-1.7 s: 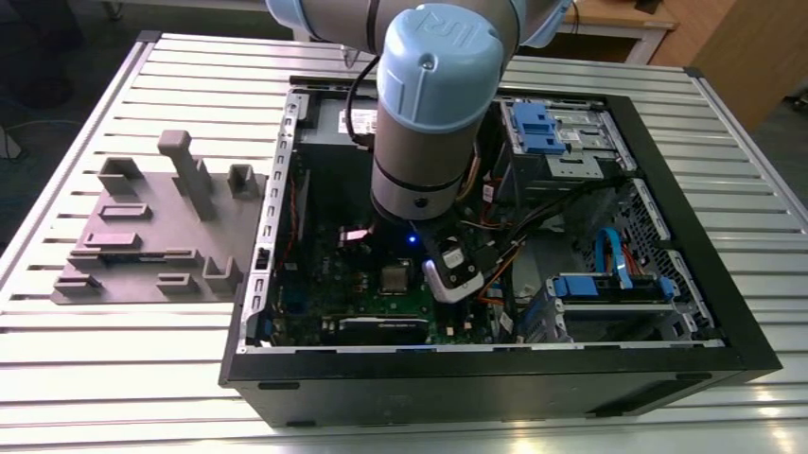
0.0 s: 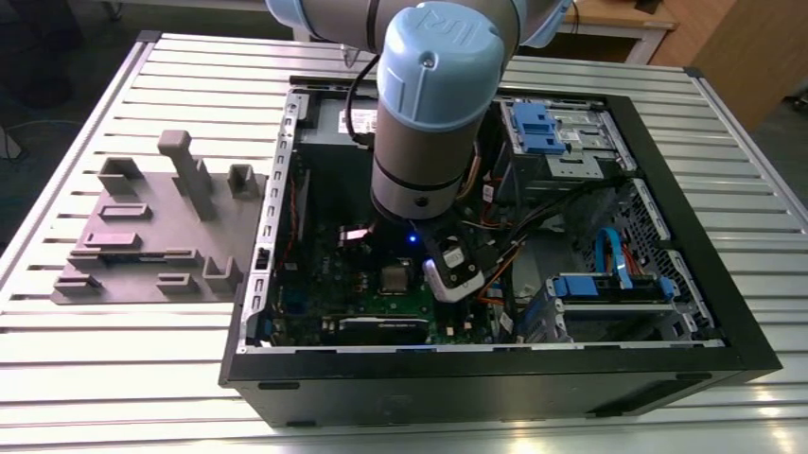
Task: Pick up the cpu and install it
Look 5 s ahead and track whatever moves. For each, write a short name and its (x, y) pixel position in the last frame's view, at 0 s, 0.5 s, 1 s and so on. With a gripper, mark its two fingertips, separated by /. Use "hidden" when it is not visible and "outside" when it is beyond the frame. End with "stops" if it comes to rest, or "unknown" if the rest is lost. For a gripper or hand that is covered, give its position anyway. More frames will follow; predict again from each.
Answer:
gripper: (416, 283)/(384, 284) (413, 283)/(387, 283) (413, 284)/(387, 284) (413, 284)/(387, 284) (414, 284)/(386, 284) (416, 282)/(384, 283) (417, 280)/(384, 280) (410, 278)/(392, 278) (404, 277)/(397, 277) stops

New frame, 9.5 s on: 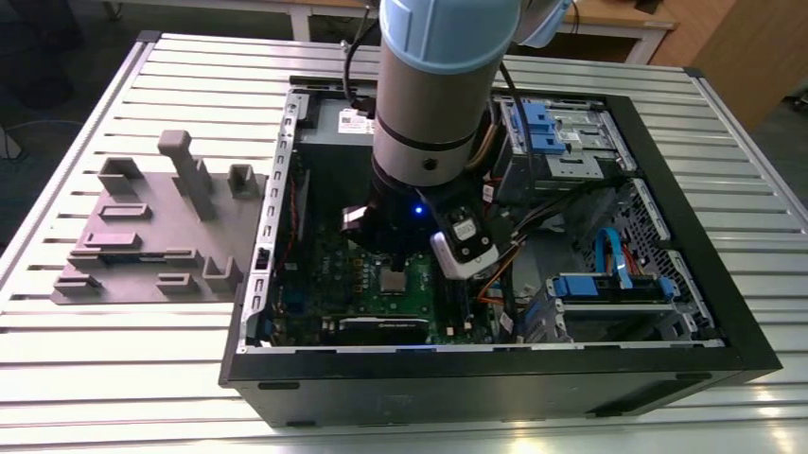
gripper: (402, 268)/(402, 268) (402, 268)/(401, 268) (401, 269)/(401, 269) (401, 269)/(401, 269) (401, 269)/(401, 270) (401, 270)/(400, 270) (404, 270)/(404, 270) (412, 268)/(412, 269) stops

